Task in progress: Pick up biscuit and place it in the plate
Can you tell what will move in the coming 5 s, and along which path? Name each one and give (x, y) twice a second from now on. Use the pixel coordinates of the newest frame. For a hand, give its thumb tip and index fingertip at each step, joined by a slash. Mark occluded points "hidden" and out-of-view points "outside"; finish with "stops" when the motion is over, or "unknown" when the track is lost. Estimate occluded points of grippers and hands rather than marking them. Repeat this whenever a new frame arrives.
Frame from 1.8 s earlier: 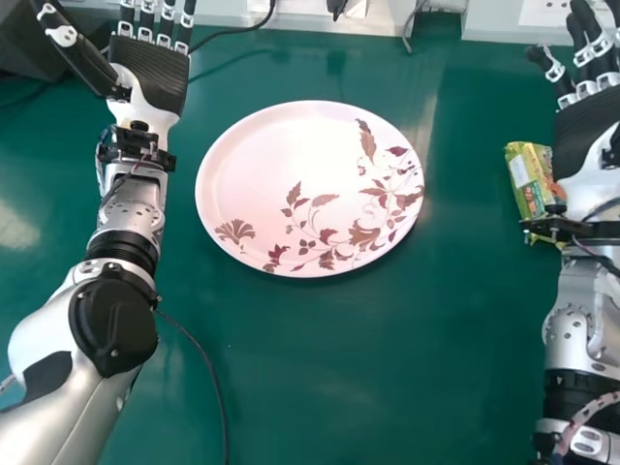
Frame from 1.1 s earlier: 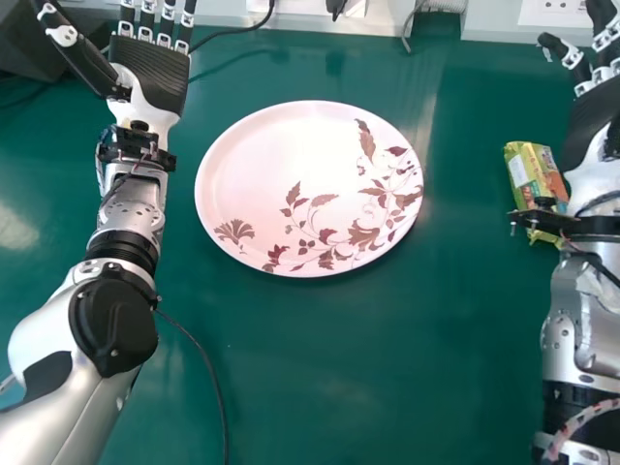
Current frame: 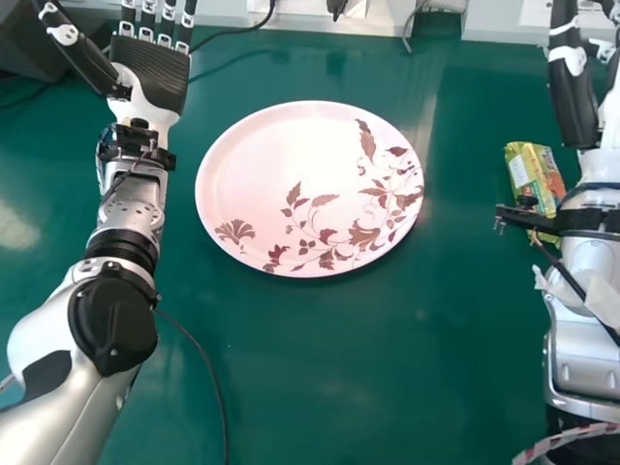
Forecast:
right robot hand: (565, 0)/(596, 0) (533, 12)/(580, 4) (513, 32)/(573, 6) (498, 57)/(558, 31) (486, 71)/(551, 44) (479, 83)/(551, 55) (478, 98)/(550, 77) (480, 112)/(542, 98) (484, 124)/(543, 114) (491, 134)/(552, 127) (491, 141)/(553, 138)

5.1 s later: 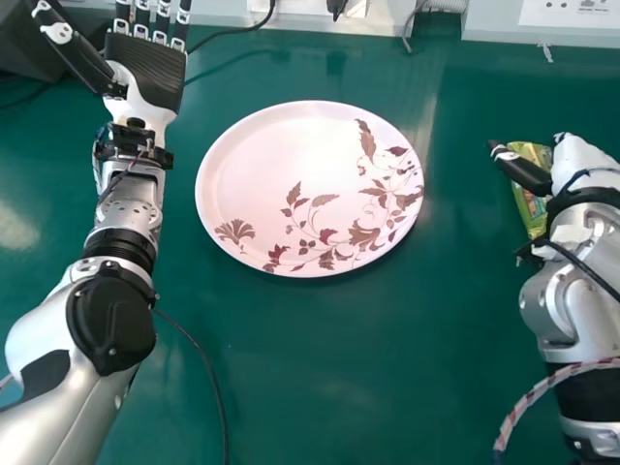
yellow-green biscuit packet: (541, 192) (541, 192) (541, 193) (542, 193) (543, 195) (545, 197) (547, 199) (548, 201) (551, 199) (554, 196) (557, 196)
left robot hand: (30, 0)/(124, 0) (29, 0)/(123, 0) (19, 1)/(114, 0) (9, 2)/(106, 0) (2, 3)/(100, 0) (1, 4)/(98, 0) (1, 9)/(96, 0) (0, 16)/(92, 0) (0, 22)/(84, 0) stops
right robot hand: (490, 142)/(553, 140) (494, 151)/(554, 150) (494, 159)/(555, 156) (495, 167)/(555, 161) (497, 175)/(556, 167) (503, 183)/(559, 172) (508, 188)/(560, 176) (512, 191)/(561, 179) (516, 188)/(565, 177) (519, 183)/(567, 173) (519, 179)/(568, 170)

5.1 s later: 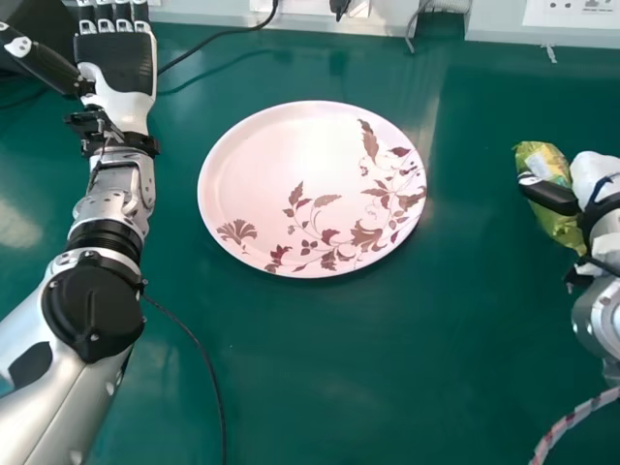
yellow-green biscuit packet: (557, 196) (562, 181) (563, 171) (558, 170) (554, 165) (533, 145) (496, 113) (475, 93) (464, 79) (450, 76) (433, 79)
right robot hand: (519, 178)/(569, 170) (524, 160)/(575, 151) (525, 150)/(579, 139) (520, 147)/(573, 136) (517, 144)/(570, 131) (495, 126)/(550, 110) (459, 93)/(515, 74) (439, 72)/(495, 50) (429, 58)/(486, 34) (415, 54)/(471, 28) (398, 57)/(453, 29)

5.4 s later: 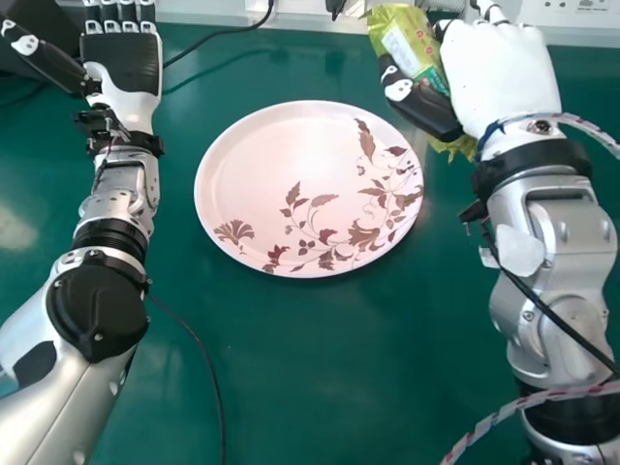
yellow-green biscuit packet: (419, 81) (403, 90) (387, 100) (370, 111) (352, 125) (340, 136) (335, 148) (333, 159) (331, 167) stops
right robot hand: (385, 59)/(438, 30) (367, 69)/(417, 40) (354, 84)/(400, 54) (338, 97)/(379, 68) (319, 113)/(357, 83) (307, 126)/(342, 96) (303, 140)/(337, 111) (303, 152)/(334, 125) (301, 160)/(331, 134) (299, 166)/(328, 140) (299, 164)/(327, 139)

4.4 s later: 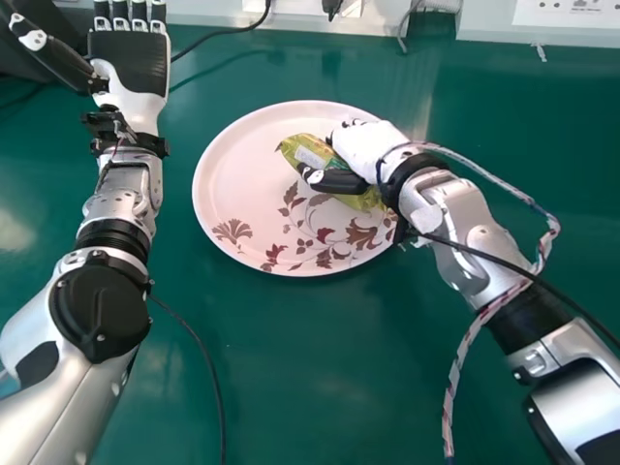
left robot hand: (4, 8)/(101, 0) (3, 6)/(99, 0) (2, 4)/(97, 0) (3, 3)/(99, 0) (1, 1)/(97, 0) (6, 0)/(105, 0) (9, 0)/(110, 0) stops
right robot hand: (299, 167)/(328, 140) (299, 164)/(327, 139) (298, 163)/(326, 138) (297, 162)/(325, 137) (296, 161)/(325, 136) (291, 173)/(323, 142) (285, 181)/(320, 145) (278, 185)/(312, 145) (270, 188)/(305, 145) (267, 180)/(302, 133) (266, 174)/(300, 121)

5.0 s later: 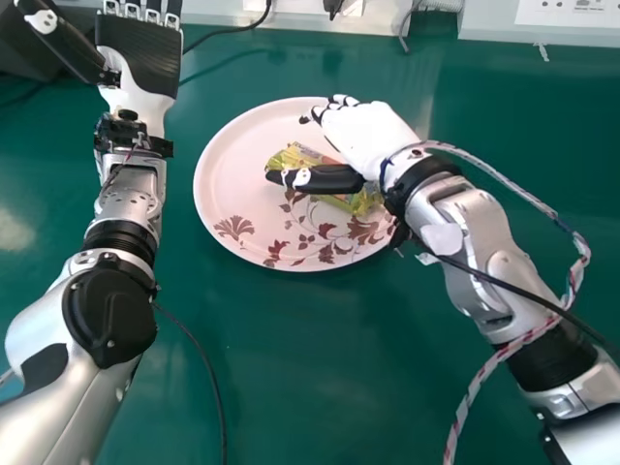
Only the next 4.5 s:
right robot hand: (266, 174)/(300, 121) (276, 164)/(312, 104) (286, 152)/(326, 87) (296, 140)/(337, 70) (306, 124)/(350, 47) (318, 108)/(364, 28) (329, 94)/(374, 18) (349, 84)/(390, 12) (385, 63)/(420, 2) (434, 40)/(450, 0)

